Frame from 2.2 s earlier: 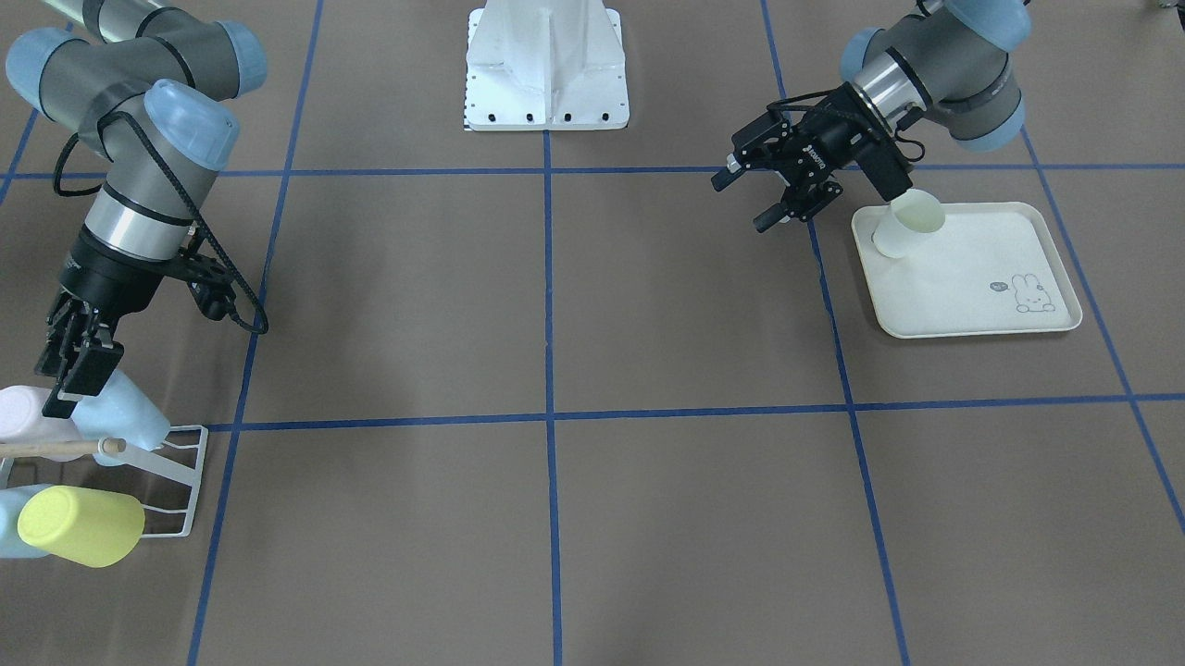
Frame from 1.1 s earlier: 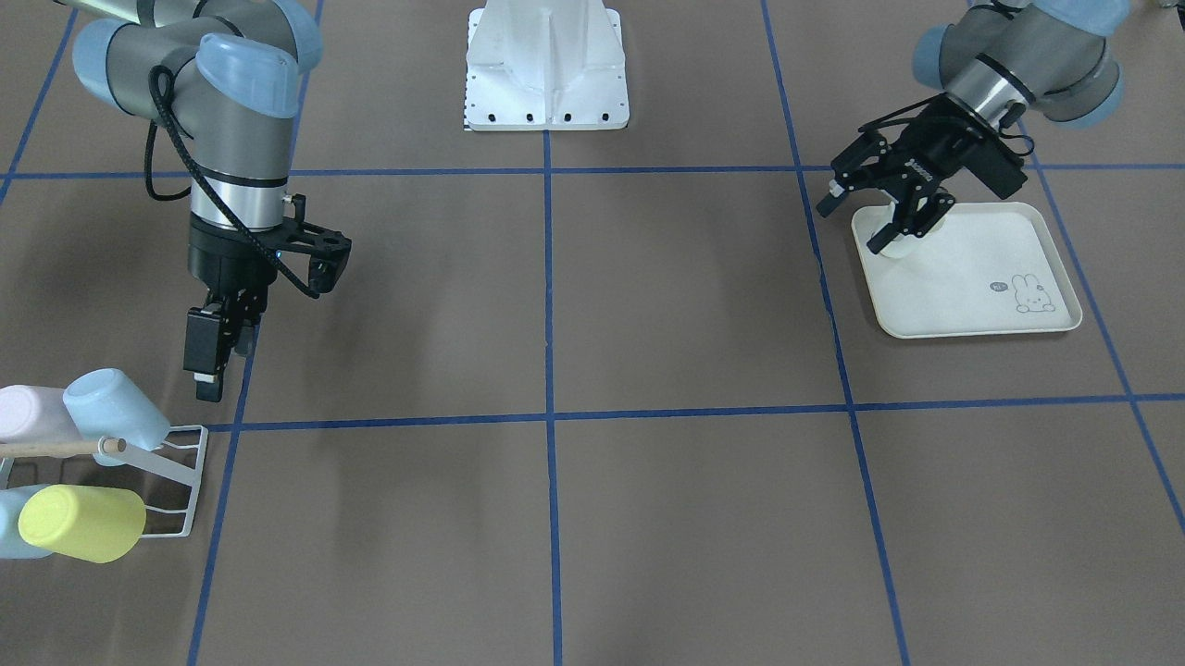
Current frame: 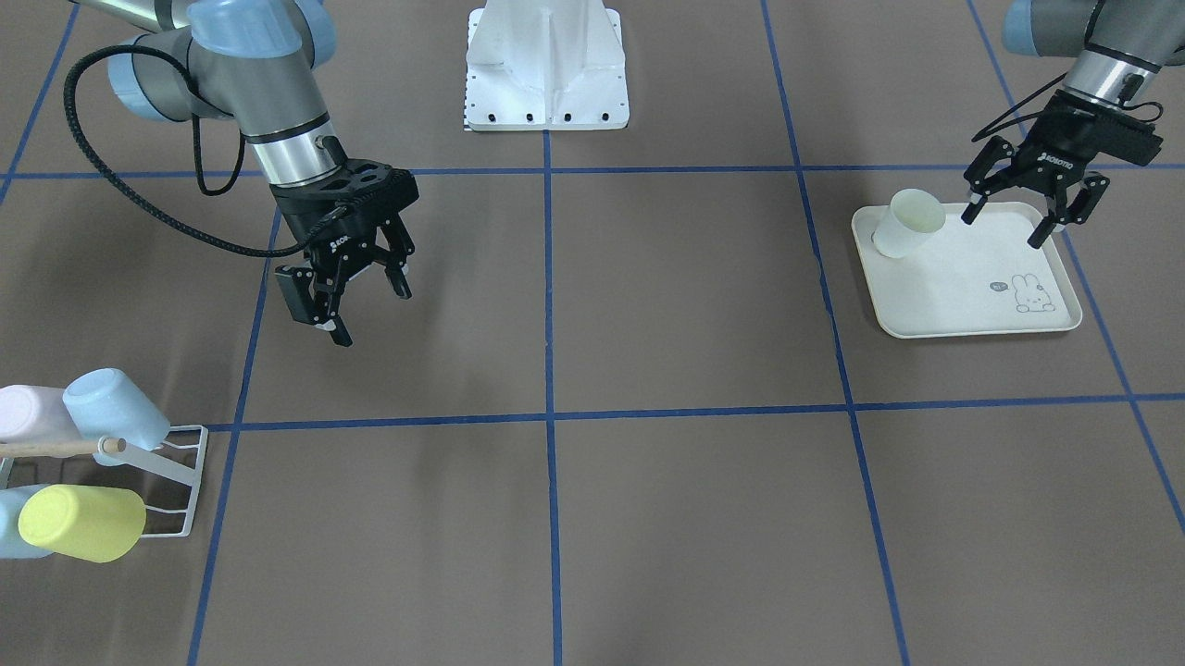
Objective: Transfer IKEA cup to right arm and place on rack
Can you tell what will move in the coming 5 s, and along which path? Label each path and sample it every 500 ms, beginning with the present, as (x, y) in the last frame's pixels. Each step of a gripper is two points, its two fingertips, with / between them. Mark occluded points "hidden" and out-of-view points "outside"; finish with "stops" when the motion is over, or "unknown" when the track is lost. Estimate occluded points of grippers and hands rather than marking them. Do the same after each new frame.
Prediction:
white plastic cup: (907, 224) (906, 225) (905, 227) (904, 228) (904, 229) (893, 224) (789, 198) (709, 185) (637, 175) (587, 167) (574, 164)
robot's left gripper: (1019, 247)/(958, 225) (976, 243)/(922, 222) (949, 241)/(928, 233) (940, 238)/(933, 236) (938, 236)/(937, 236) (920, 228)/(920, 227) (829, 207)/(829, 206) (723, 175)/(722, 174) (675, 167)/(674, 167) (628, 187)/(627, 186) (613, 179)/(612, 179)
robot's right gripper: (409, 293)/(354, 337) (417, 288)/(361, 333) (419, 289)/(364, 334) (419, 290)/(364, 334) (421, 291)/(367, 335) (432, 287)/(381, 332) (473, 282)/(434, 330) (504, 244)/(475, 295) (531, 207)/(507, 260) (551, 173)/(531, 228) (557, 162)/(538, 217)

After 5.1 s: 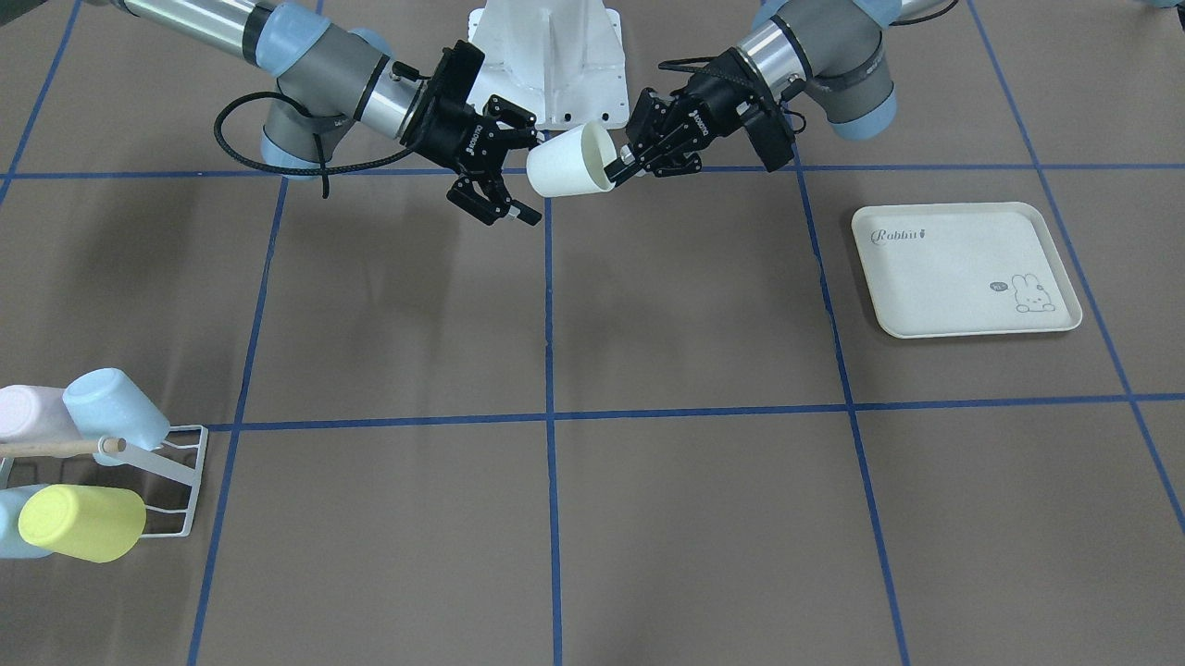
white plastic cup: (570, 163) (565, 168) (565, 168) (557, 183) (548, 202) (522, 236) (454, 307) (326, 324) (194, 309) hidden hidden
robot's left gripper: (611, 178)/(610, 177) (604, 180)/(603, 180) (604, 181)/(603, 181) (601, 179)/(600, 177) (630, 197)/(598, 160) (705, 229)/(667, 194) (783, 243)/(739, 210) (892, 236)/(834, 206) (923, 234)/(861, 204) stops
robot's right gripper: (557, 161)/(538, 217) (560, 159)/(541, 214) (563, 162)/(546, 211) (564, 166)/(551, 207) (562, 170)/(548, 211) (519, 241)/(499, 280) (428, 316)/(404, 352) (317, 324)/(287, 356) (123, 290)/(102, 313) outside outside

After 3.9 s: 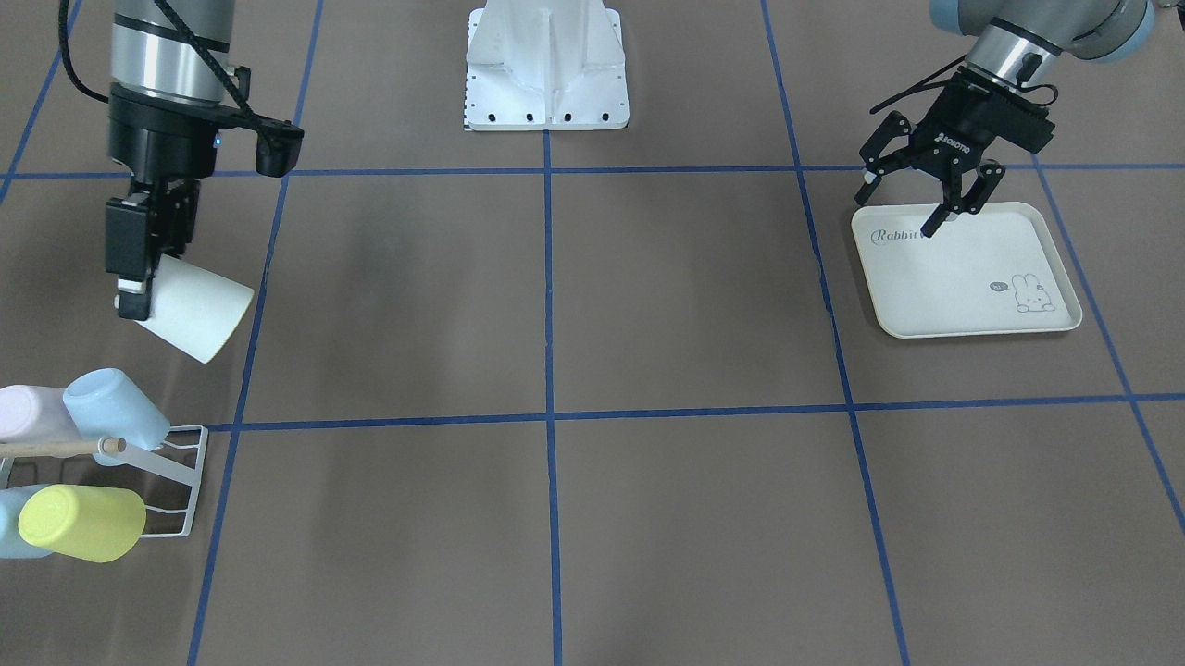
robot's right gripper: (171, 298)/(147, 321) outside outside outside outside outside outside outside outside outside outside

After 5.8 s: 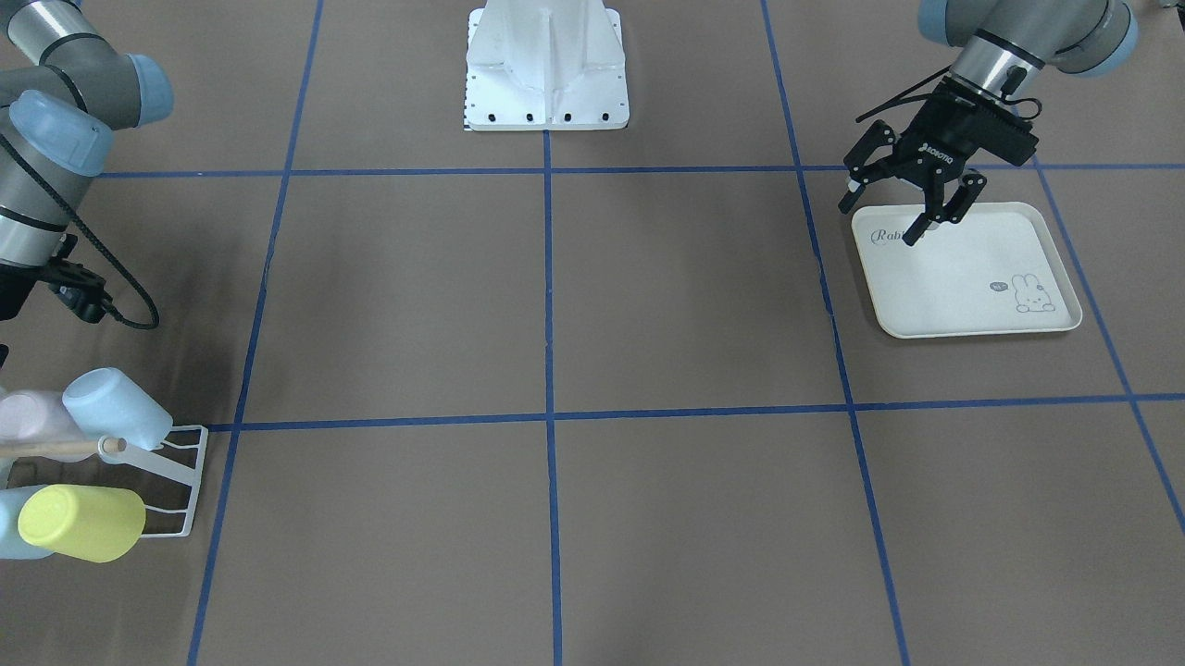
robot's left gripper: (905, 242)/(845, 212) (905, 242)/(845, 212) (907, 245)/(848, 216) (916, 249)/(856, 222) (952, 252)/(889, 233) (1068, 245)/(994, 229) outside/(1153, 217) outside outside outside outside

